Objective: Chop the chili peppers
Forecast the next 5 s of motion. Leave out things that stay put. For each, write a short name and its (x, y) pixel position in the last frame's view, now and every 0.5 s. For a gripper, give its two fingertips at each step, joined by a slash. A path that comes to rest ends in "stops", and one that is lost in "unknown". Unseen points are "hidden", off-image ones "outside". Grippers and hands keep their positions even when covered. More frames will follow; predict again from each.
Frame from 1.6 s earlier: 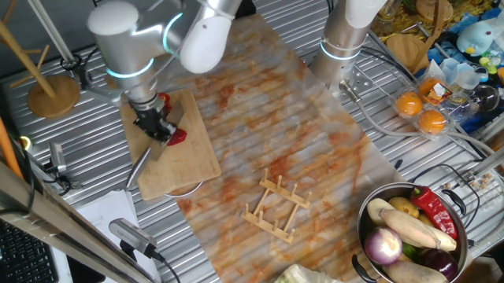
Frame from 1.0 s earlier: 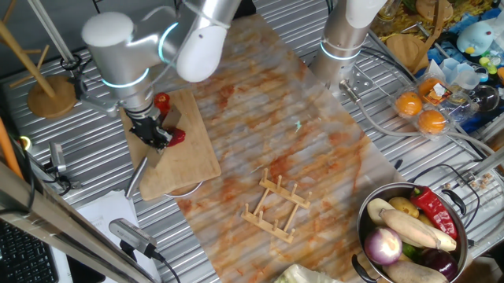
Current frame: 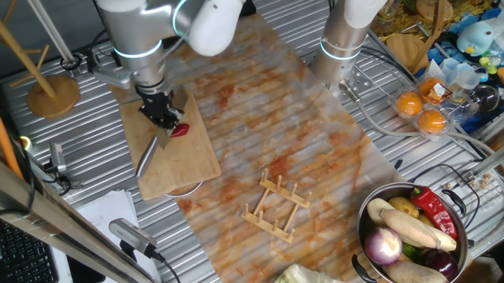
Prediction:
steel cleaver: (163, 126) (167, 121) (170, 118) (170, 121) (166, 128) stops
red chili pepper stem piece: (161, 108) (162, 110) (163, 114) (166, 120) stops
gripper: (168, 133)/(167, 133) (171, 126)/(170, 126) (175, 123)/(174, 123) (174, 125)/(174, 125) (169, 131)/(169, 131) stops

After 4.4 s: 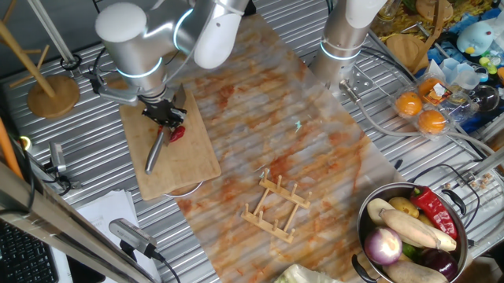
steel cleaver: (166, 125) (166, 127) (165, 128) (165, 130) (164, 132) (164, 133) (164, 135) (163, 137) (163, 138) stops
red chili pepper tip piece: (177, 134) (177, 135) (177, 136) (177, 137) (177, 138) (176, 139) (176, 140) (176, 142) stops
wooden cutting board: (169, 144) (171, 145) (173, 146) (174, 146) (176, 147) (177, 148) (179, 149) (181, 150) (182, 151) stops
gripper: (172, 128)/(171, 128) (170, 129)/(170, 129) (170, 130)/(170, 129) (170, 129)/(170, 129) (169, 126)/(169, 126) (168, 129)/(167, 129) (166, 128)/(165, 128) (160, 128)/(160, 128) (151, 127)/(151, 127) (140, 125)/(140, 125) (131, 124)/(130, 124)

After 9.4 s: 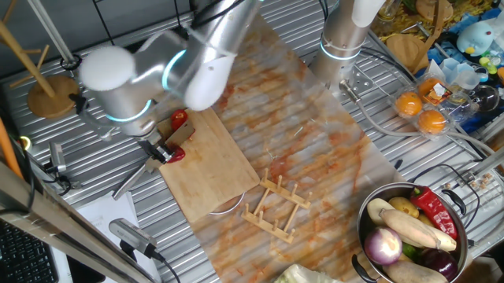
steel cleaver: (158, 156) (157, 156) (158, 153) (158, 152) (153, 155) (151, 157) (161, 147) (167, 142) (163, 147) (158, 152) (160, 151)
red chili pepper tip piece: (174, 155) (174, 155) (174, 153) (174, 152) (170, 154) (168, 155) (179, 146) (185, 141) (181, 145) (177, 149) (178, 148)
gripper: (161, 159)/(161, 158) (161, 160)/(161, 159) (162, 156)/(161, 155) (162, 155)/(161, 155) (157, 160)/(157, 159) (155, 161)/(155, 161) (172, 146)/(172, 146) (168, 150)/(168, 150) (160, 159)/(159, 159) (162, 158)/(161, 158) (166, 154)/(166, 154)

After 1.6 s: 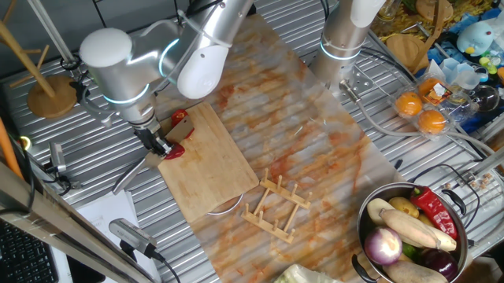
steel cleaver: (158, 152) (152, 156) (150, 157) (164, 145) (167, 143) (162, 148) (158, 153) (160, 150) (157, 152) (152, 156) (151, 157)
red chili pepper tip piece: (174, 152) (169, 155) (168, 156) (181, 144) (184, 142) (180, 146) (176, 150) (179, 147) (177, 149) (172, 153) (173, 155)
gripper: (162, 155)/(161, 155) (157, 160)/(157, 159) (155, 161)/(155, 161) (172, 146)/(172, 146) (168, 150)/(168, 150) (160, 159)/(159, 159) (162, 158)/(161, 158) (166, 154)/(166, 154) (167, 153)/(167, 153) (159, 158)/(159, 158) (157, 161)/(157, 161)

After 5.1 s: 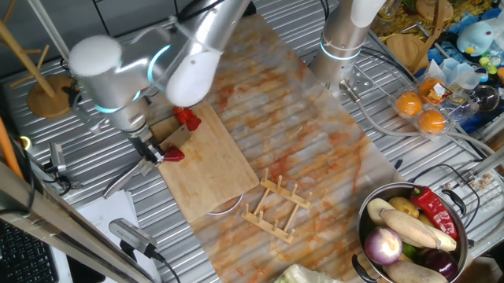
steel cleaver: (151, 157) (154, 158) (159, 153) (157, 150) (155, 156) (154, 157) (153, 158) (152, 159) (150, 160) (144, 164) (136, 170)
gripper: (157, 162)/(157, 162) (160, 162)/(160, 161) (162, 156)/(162, 156) (161, 156)/(161, 156) (160, 160)/(160, 160) (159, 162)/(159, 162) (159, 161)/(159, 161) (156, 164)/(156, 164) (152, 167)/(152, 167) (148, 169)/(148, 169) (143, 173)/(143, 173)

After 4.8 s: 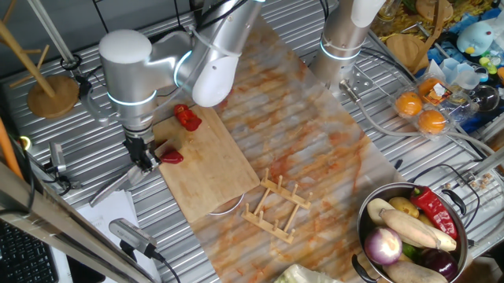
steel cleaver: (138, 168) (133, 172) (136, 170) (143, 164) (151, 159) (154, 156) (154, 156) (162, 150) (165, 149) (162, 151) (155, 158)
gripper: (147, 170)/(147, 170) (142, 174)/(142, 174) (142, 173)/(142, 173) (146, 169)/(146, 169) (153, 166)/(152, 165) (157, 161)/(157, 161) (157, 162)/(157, 161) (163, 158)/(162, 158) (169, 155)/(168, 155) (167, 156)/(167, 156) (161, 160)/(161, 160)

